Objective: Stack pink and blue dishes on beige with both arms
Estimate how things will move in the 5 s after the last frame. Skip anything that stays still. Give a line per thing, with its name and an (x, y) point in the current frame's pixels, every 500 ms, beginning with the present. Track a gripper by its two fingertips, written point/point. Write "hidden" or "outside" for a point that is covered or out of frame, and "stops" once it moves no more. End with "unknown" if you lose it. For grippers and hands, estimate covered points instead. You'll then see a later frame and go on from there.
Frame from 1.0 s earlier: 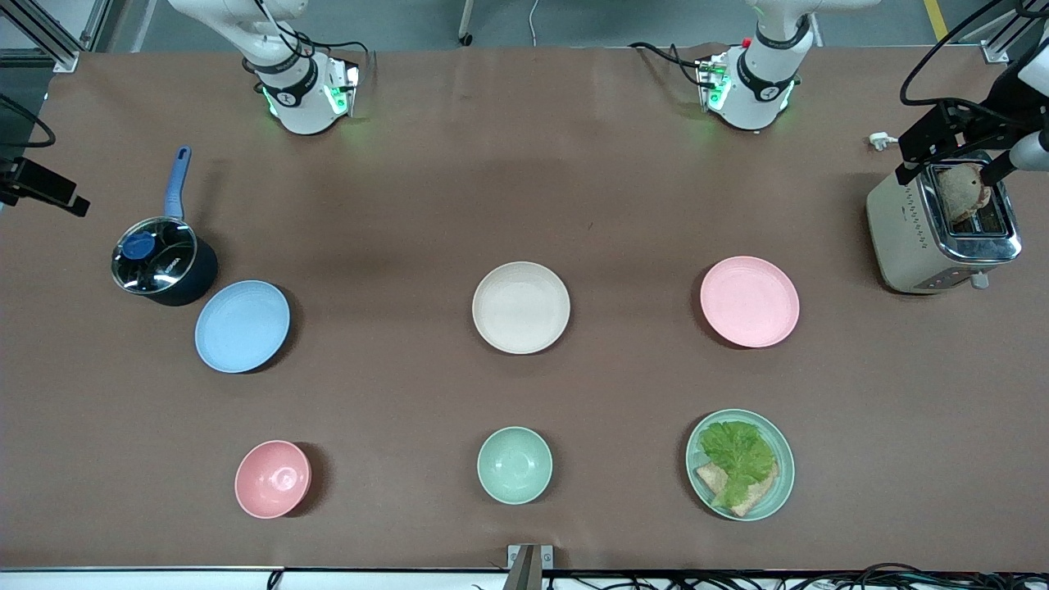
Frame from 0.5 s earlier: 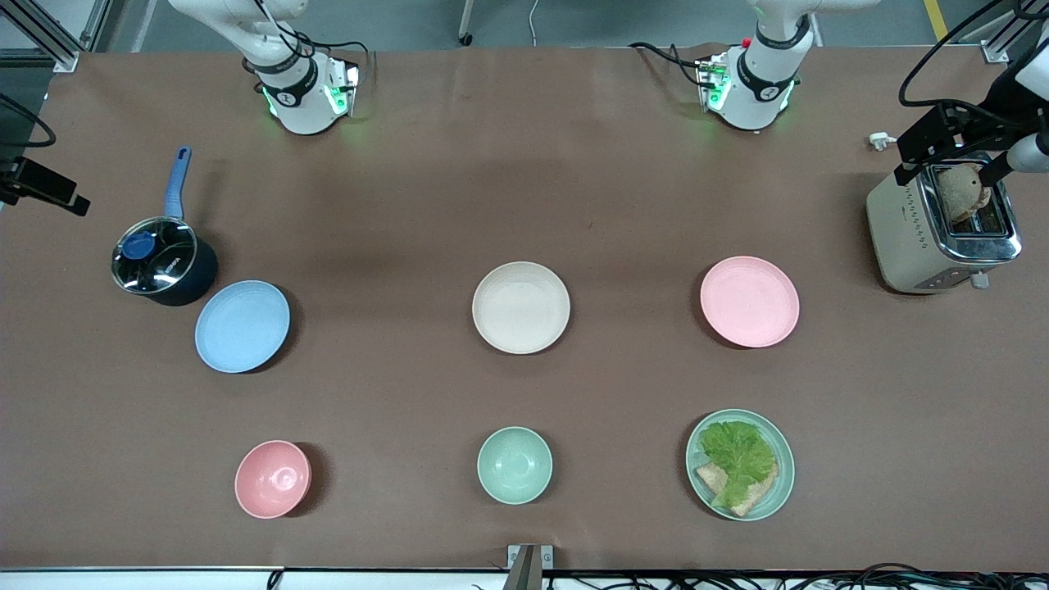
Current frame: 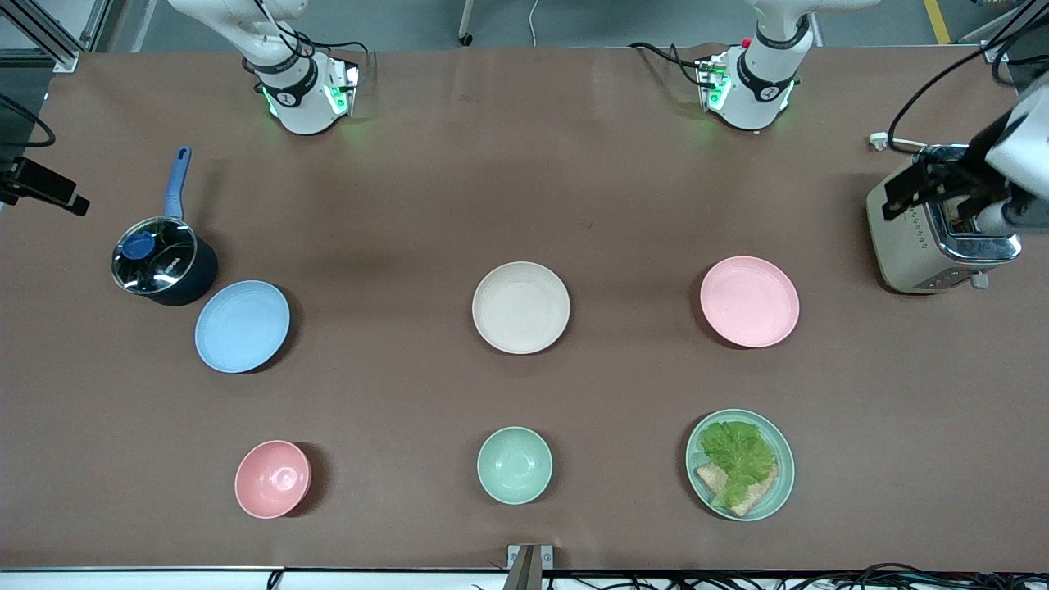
pink plate: (749, 302) (749, 302) (749, 302) (749, 302) (747, 304) (690, 295) (593, 284) (525, 300) (512, 302) (518, 308) (520, 308)
blue plate: (243, 326) (243, 326) (243, 326) (243, 326) (243, 326) (243, 326) (245, 327) (249, 328) (231, 328) (301, 336) (374, 321)
robot's left gripper: (887, 216)/(956, 215) (859, 281)/(913, 288) (804, 300)/(844, 312) (788, 303)/(815, 311) (790, 307)/(796, 309) (758, 307)/(760, 308) (627, 280)/(629, 281) (570, 288)/(572, 288) (554, 288)/(556, 287) (558, 296)/(566, 295) (577, 311)/(618, 311)
robot's right gripper: (20, 199)/(84, 209) (18, 199)/(82, 209) (65, 255)/(118, 264) (132, 313)/(173, 314) (172, 338)/(206, 333) (185, 330)/(214, 325) (207, 324)/(221, 322) (207, 327)/(208, 326) (185, 324)/(187, 324) (256, 322)/(258, 322) (324, 305)/(326, 306)

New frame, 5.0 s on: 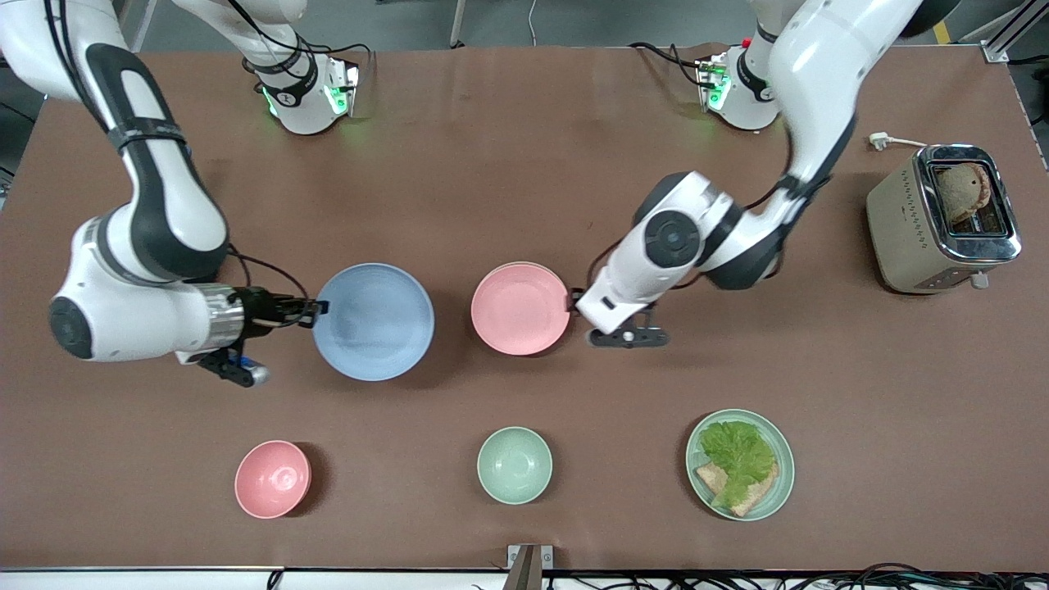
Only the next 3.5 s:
blue plate: (374, 321) (480, 305) (508, 300) (518, 298) stops
robot's left gripper: (577, 311)/(618, 311) (716, 306)/(776, 313) (834, 245)/(907, 253) (895, 191)/(975, 198) (889, 182)/(967, 190) (888, 177)/(966, 181) (882, 173)/(958, 177) (880, 174)/(956, 177)
robot's right gripper: (324, 305)/(326, 306) (431, 289)/(433, 290) (481, 282)/(483, 283) (474, 283)/(476, 284) (475, 284)/(478, 284) (450, 287)/(477, 292) (305, 275)/(353, 289) (109, 245)/(166, 259)

